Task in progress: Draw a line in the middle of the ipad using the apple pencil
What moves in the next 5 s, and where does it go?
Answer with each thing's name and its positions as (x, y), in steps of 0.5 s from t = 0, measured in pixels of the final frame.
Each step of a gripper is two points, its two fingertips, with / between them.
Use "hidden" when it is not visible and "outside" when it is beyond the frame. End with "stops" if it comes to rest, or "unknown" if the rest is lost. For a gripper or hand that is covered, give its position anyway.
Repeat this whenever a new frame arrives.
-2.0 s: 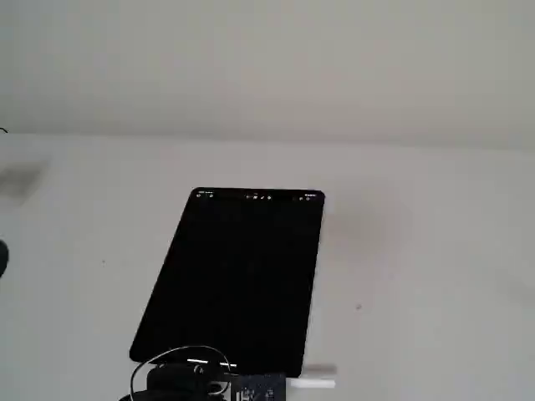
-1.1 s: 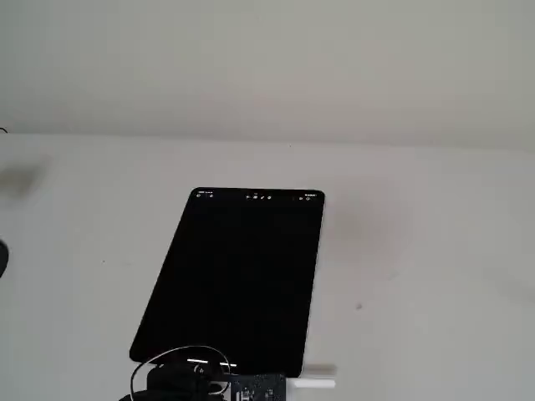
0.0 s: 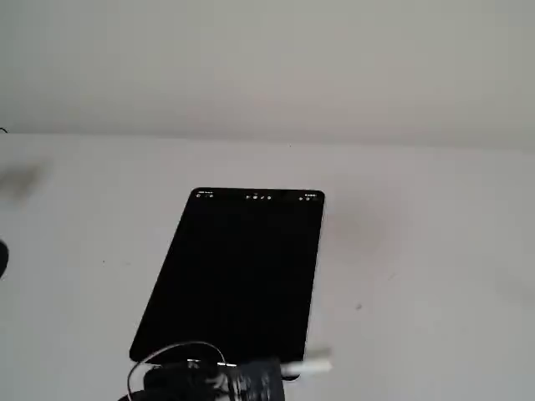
white Apple Pencil: (267, 371) (227, 289) (203, 230) (214, 206) (237, 200) (237, 199) (234, 211) (232, 222) (230, 233) (229, 237) (229, 237)
black robot gripper: (218, 381)/(217, 372) (206, 324)/(198, 319) (204, 270)/(194, 269) (219, 243)/(209, 243) (242, 231)/(233, 231) (243, 231)/(234, 231) (240, 242)/(231, 242) (237, 254)/(228, 254) (235, 267)/(226, 267) (234, 272)/(225, 272) (234, 272)/(225, 272)

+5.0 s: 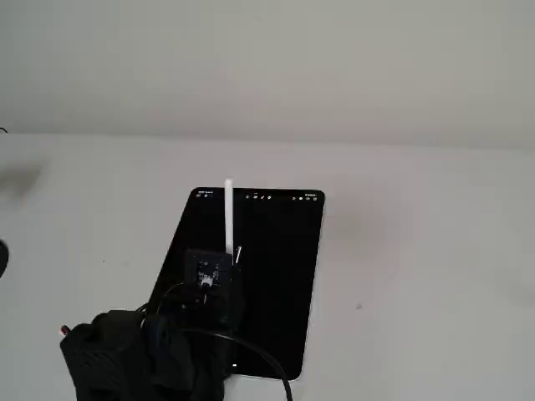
white Apple Pencil: (229, 237) (232, 213) (251, 238) (259, 324) (262, 358) stops
black robot gripper: (234, 272)/(225, 272) (226, 251)/(217, 249) (215, 269)/(210, 261) (212, 335)/(210, 326) (215, 364)/(214, 355) stops

